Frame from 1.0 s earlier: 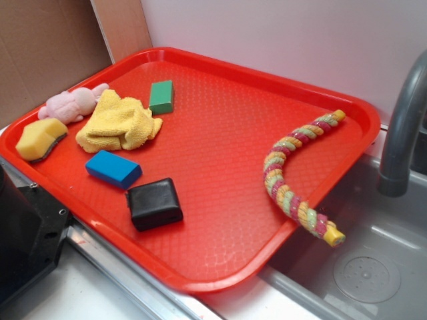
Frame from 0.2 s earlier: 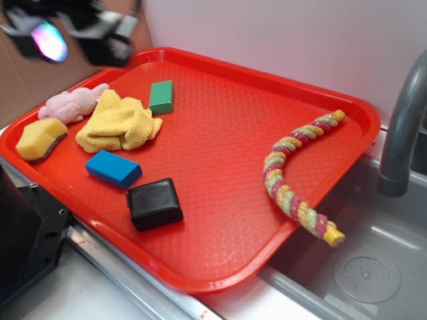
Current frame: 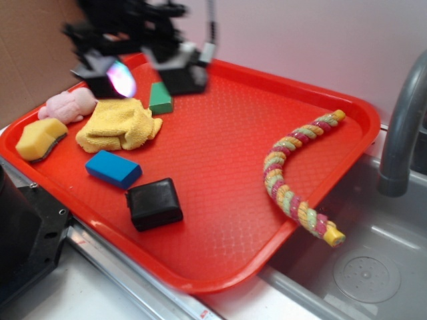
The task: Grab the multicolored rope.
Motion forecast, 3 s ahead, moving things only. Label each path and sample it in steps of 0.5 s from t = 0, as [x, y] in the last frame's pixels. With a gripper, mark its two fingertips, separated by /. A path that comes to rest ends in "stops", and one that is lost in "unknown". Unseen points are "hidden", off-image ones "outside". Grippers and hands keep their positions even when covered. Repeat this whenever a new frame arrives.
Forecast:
multicolored rope: [276, 177] [276, 177] [276, 177] [276, 177] [268, 185] [245, 195] [223, 181]
robot's right gripper: [131, 104]/[189, 101] [204, 140]/[266, 135] [212, 150]/[273, 145] [260, 174]/[320, 171] [263, 180]/[314, 181] [240, 195]/[266, 197] [196, 89]/[221, 91]

